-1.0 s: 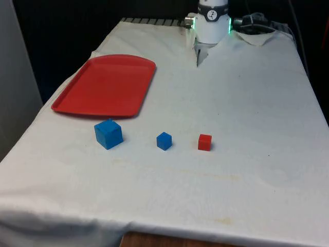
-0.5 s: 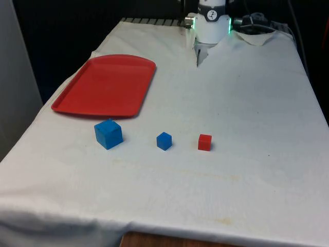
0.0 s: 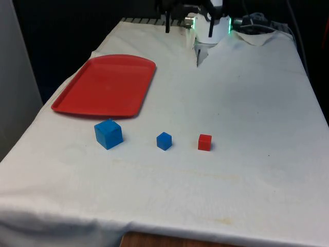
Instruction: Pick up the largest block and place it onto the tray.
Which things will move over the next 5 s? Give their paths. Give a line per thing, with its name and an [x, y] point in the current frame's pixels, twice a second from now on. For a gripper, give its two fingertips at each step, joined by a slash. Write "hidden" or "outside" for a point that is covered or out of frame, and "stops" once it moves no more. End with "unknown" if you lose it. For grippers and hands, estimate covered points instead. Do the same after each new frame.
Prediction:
large blue block: [108, 134] [108, 134] [108, 134] [108, 134] [108, 134] [108, 134] [108, 134] [107, 134] [105, 130] [103, 122] [102, 108]
black two-finger gripper: [168, 32]/[210, 37] [147, 50]/[189, 57] [130, 70]/[171, 78] [118, 89]/[157, 98] [113, 101]/[149, 111] [108, 109]/[142, 121] [99, 115]/[132, 129] [92, 126]/[119, 139] [89, 130]/[110, 140] [87, 122]/[108, 132] [85, 108]/[106, 118]

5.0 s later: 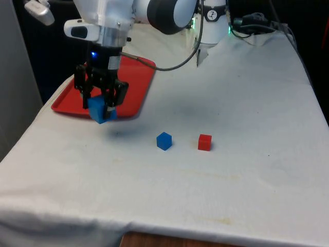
large blue block: [102, 108] [103, 95] [106, 84] [109, 79] [113, 73] [115, 70] [116, 69] [110, 71] [106, 79] [106, 83] [106, 83]
black two-finger gripper: [85, 108]/[106, 118] [87, 95]/[108, 104] [90, 84]/[111, 93] [94, 79]/[114, 87] [99, 74]/[118, 81] [102, 71]/[120, 78] [102, 71]/[120, 77] [97, 72]/[115, 79] [93, 77]/[111, 84] [90, 75]/[114, 82] [86, 68]/[110, 75]

